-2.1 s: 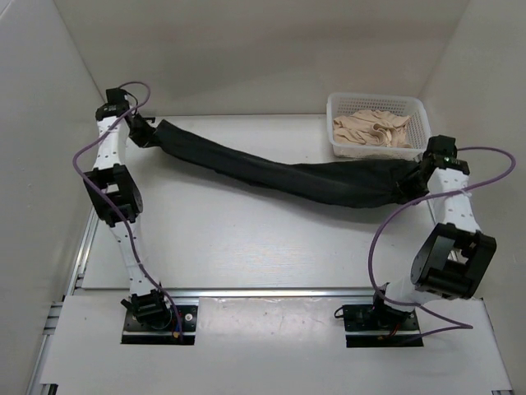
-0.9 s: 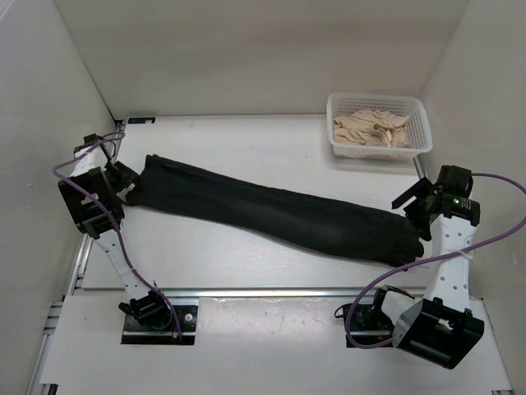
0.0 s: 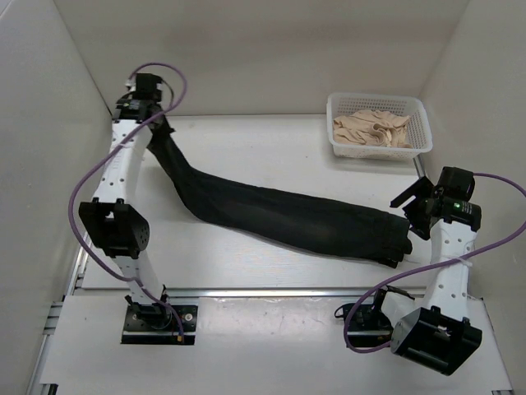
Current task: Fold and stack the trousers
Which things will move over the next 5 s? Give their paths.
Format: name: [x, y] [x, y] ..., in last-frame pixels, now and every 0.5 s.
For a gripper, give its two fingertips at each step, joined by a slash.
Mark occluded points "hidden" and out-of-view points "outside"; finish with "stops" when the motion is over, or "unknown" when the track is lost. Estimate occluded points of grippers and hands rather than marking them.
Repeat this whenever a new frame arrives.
black trousers: [284, 215] [296, 216] [299, 217] stops
robot's left gripper: [161, 140]/[162, 139] [236, 173]/[237, 173] [267, 194]/[267, 194] [266, 177]/[267, 177] [274, 216]/[296, 217] [237, 179]/[237, 179] [271, 201]/[296, 209] [266, 203]/[283, 210] [276, 203]/[298, 213] [278, 212]/[286, 215] [277, 199]/[277, 199]
robot's right gripper: [393, 206]/[411, 227] [393, 205]/[411, 225] [392, 204]/[410, 225] [391, 205]/[409, 225] [391, 205]/[409, 225] [386, 207]/[402, 222] [370, 206]/[377, 212] stops

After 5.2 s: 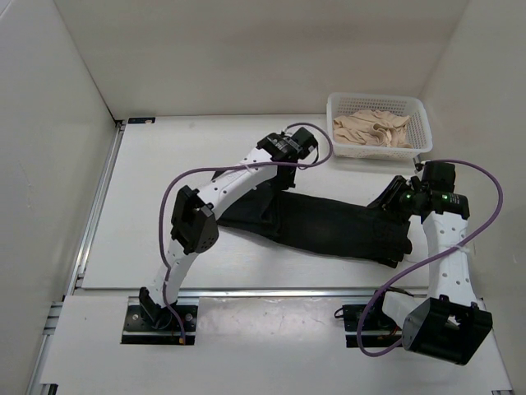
black trousers: [301, 216] [301, 217] [301, 216] [302, 219] [292, 215] [264, 199] [281, 207] [292, 213] [288, 212] [292, 212] [305, 210]
robot's left gripper: [279, 189]/[279, 189] [279, 200]/[297, 204] [208, 174]/[230, 170] [205, 209]/[224, 204] [207, 198]/[208, 198] [201, 152]/[203, 152] [290, 188]/[292, 188] [313, 192]/[342, 193] [232, 163]/[261, 154] [219, 177]/[248, 169] [220, 176]/[249, 169]
robot's right gripper: [368, 207]/[377, 214] [369, 206]/[378, 214] [370, 206]/[380, 214] [370, 206]/[380, 214] [369, 206]/[379, 214] [369, 207]/[378, 215] [370, 209]/[380, 217] [364, 224]/[373, 232] [319, 216]/[337, 223] [312, 216]/[312, 216] [338, 186]/[338, 186]

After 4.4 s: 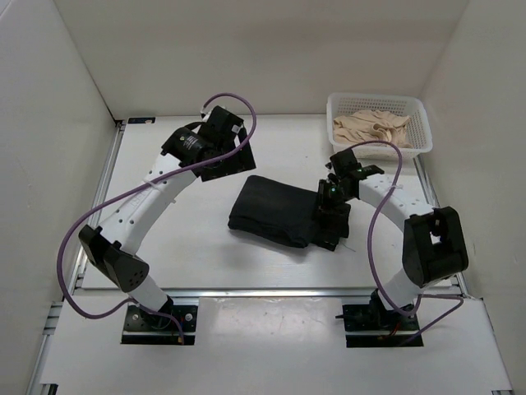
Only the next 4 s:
black trousers: [288, 212] [302, 210] [316, 208] [303, 210] [285, 213] [267, 216] stops
robot's left gripper: [220, 175]/[250, 167] [218, 177]/[247, 169] [242, 194]/[269, 191] [259, 189]/[282, 189] [241, 220]/[259, 219] [221, 198]/[239, 194] [233, 218]/[241, 217] [224, 209]/[243, 205] [218, 220]/[242, 218]
robot's right gripper: [313, 218]/[317, 219] [329, 183]/[329, 183] [341, 216]/[365, 223] [349, 232]/[362, 241] [329, 228]/[330, 228] [303, 199]/[319, 199] [303, 204]/[303, 204] [307, 211]/[307, 211] [296, 208]/[318, 209]

